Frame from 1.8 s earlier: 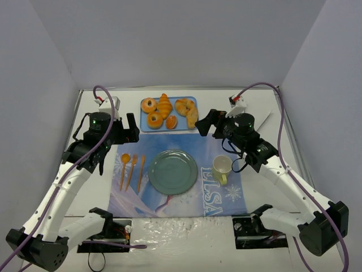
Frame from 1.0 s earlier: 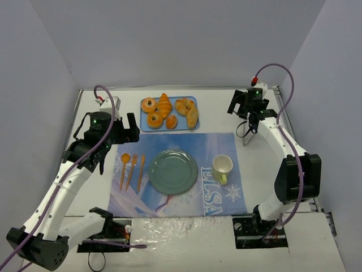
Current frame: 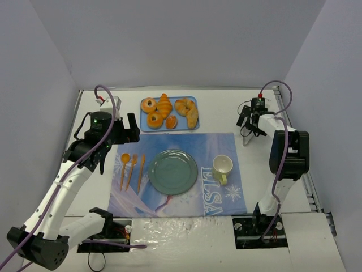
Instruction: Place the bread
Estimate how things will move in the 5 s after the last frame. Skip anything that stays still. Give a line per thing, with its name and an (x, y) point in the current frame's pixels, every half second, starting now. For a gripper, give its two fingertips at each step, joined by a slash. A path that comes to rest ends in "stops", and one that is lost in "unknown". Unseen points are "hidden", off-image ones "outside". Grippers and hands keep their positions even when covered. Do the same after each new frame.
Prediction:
metal tongs: (252, 124) (252, 124) (252, 124) (252, 124) (249, 117) (238, 111) (212, 113) (187, 120) (177, 127) (178, 131) (178, 133)
right gripper: (238, 125)/(257, 135) (239, 127)/(257, 136) (239, 125)/(257, 134) (242, 125)/(256, 134) (241, 123)/(252, 129) (231, 119)/(242, 122) (207, 120)/(219, 120) (183, 130)/(194, 126) (172, 137)/(183, 133) stops

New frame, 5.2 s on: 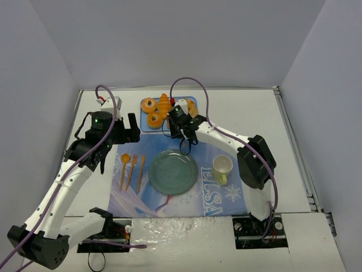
metal tongs: (178, 133) (178, 128) (182, 138) (190, 164) (192, 170) (190, 164) (182, 151) (164, 126) (164, 119) (163, 121) (162, 125)
small oval bun: (172, 122) (172, 119) (169, 129) (170, 158) (176, 165) stops
right gripper: (173, 138)/(183, 134) (174, 136)/(184, 132) (182, 147)/(189, 140) (189, 173)/(194, 162) (191, 178)/(195, 168) (187, 174)/(193, 162) (178, 163)/(186, 152) (159, 140)/(173, 133) (159, 133)/(173, 127) (157, 135)/(172, 129) (157, 137)/(171, 132)

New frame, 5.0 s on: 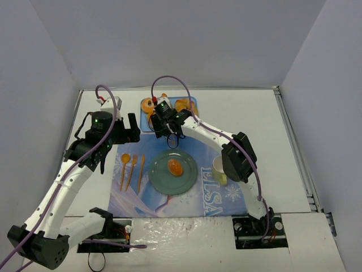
metal tongs: (162, 125) (161, 127) (161, 126) (164, 128) (170, 131) (172, 153) (174, 174) (176, 180) (178, 181) stops
golden bagel: (154, 120) (153, 120) (152, 118) (154, 118) (158, 118) (152, 141) (152, 164) (154, 170) (158, 170) stops
right gripper: (157, 138)/(171, 132) (156, 139)/(169, 134) (156, 138)/(169, 133) (161, 139)/(172, 133) (170, 141)/(179, 135) (173, 163)/(178, 152) (175, 183)/(179, 172) (177, 189)/(181, 178) (178, 190)/(183, 179) (178, 194)/(184, 179) (180, 195)/(185, 180)

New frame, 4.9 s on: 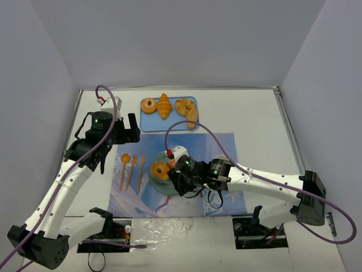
metal tongs: (179, 181) (178, 182) (178, 184) (178, 185) (178, 183) (184, 151) (221, 116) (247, 110) (252, 114) (251, 118) (251, 120)
right gripper: (180, 195)/(185, 180) (179, 197)/(185, 181) (180, 199)/(186, 182) (180, 201)/(186, 183) (179, 198)/(186, 181) (183, 163)/(191, 149) (216, 123)/(229, 123) (238, 115)/(256, 121) (242, 117)/(261, 125) (240, 120)/(261, 129) (227, 119)/(244, 125)

